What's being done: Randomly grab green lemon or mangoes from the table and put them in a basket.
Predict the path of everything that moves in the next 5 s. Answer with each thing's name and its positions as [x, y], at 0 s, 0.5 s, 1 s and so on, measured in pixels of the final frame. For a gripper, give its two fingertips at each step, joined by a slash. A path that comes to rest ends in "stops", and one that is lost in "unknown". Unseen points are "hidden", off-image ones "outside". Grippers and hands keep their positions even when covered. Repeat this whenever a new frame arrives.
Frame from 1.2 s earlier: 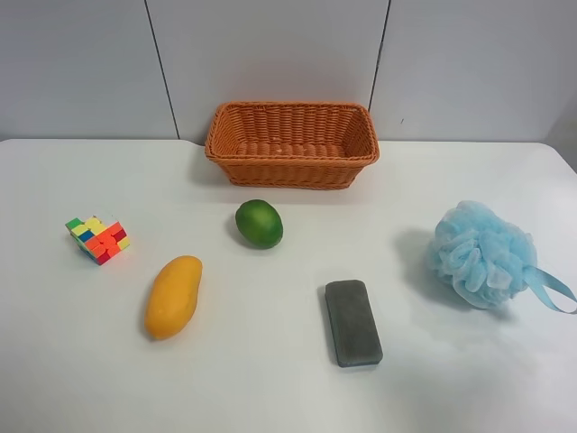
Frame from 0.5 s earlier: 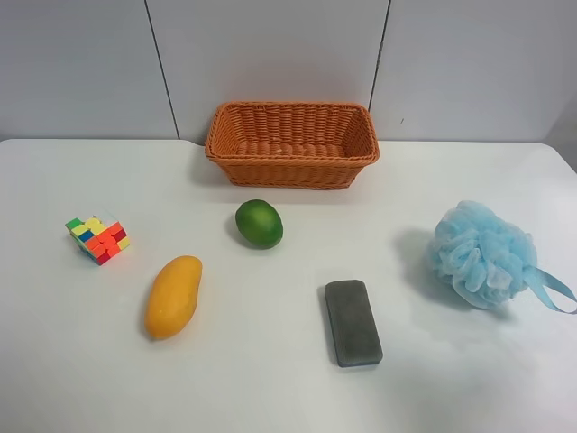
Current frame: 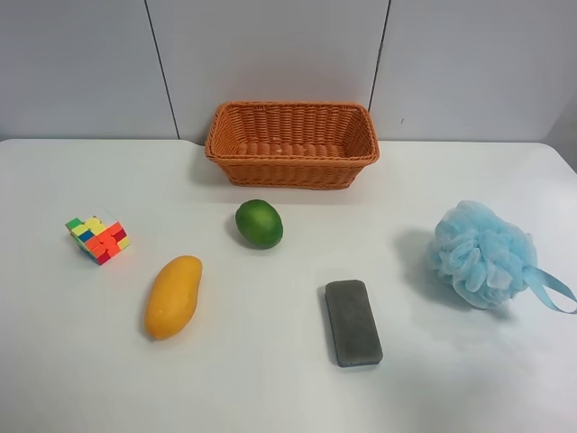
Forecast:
green lemon: [259, 224] [259, 224] [259, 224] [259, 224] [259, 224] [259, 224] [259, 224] [259, 224] [259, 179] [258, 115] [279, 96]
black robot gripper: outside outside [85, 157]/[178, 155] [178, 180]/[261, 178] [215, 205]/[288, 200] [227, 225]/[296, 219] [230, 232]/[296, 228] [234, 233]/[288, 231] [235, 190]/[287, 185] [233, 131]/[289, 122] [255, 108]/[306, 100]

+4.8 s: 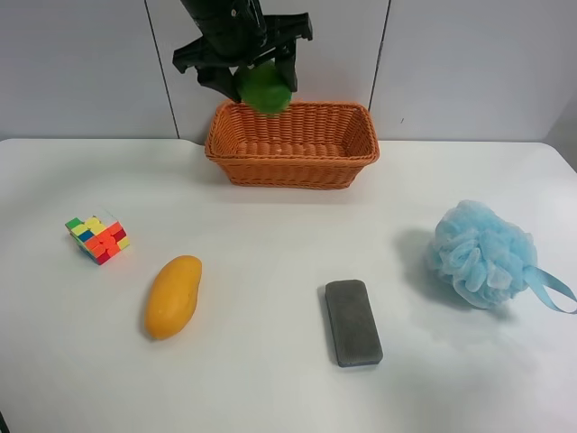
green lemon: [263, 86] [293, 107] [298, 130] [299, 136] [320, 138] stops
black robot gripper: [238, 102]/[294, 91] [271, 115]/[316, 110] [277, 133]/[319, 132] [268, 133]/[323, 134] [246, 107]/[309, 109] [180, 45]/[259, 52] [76, 98]/[157, 96] outside outside outside outside

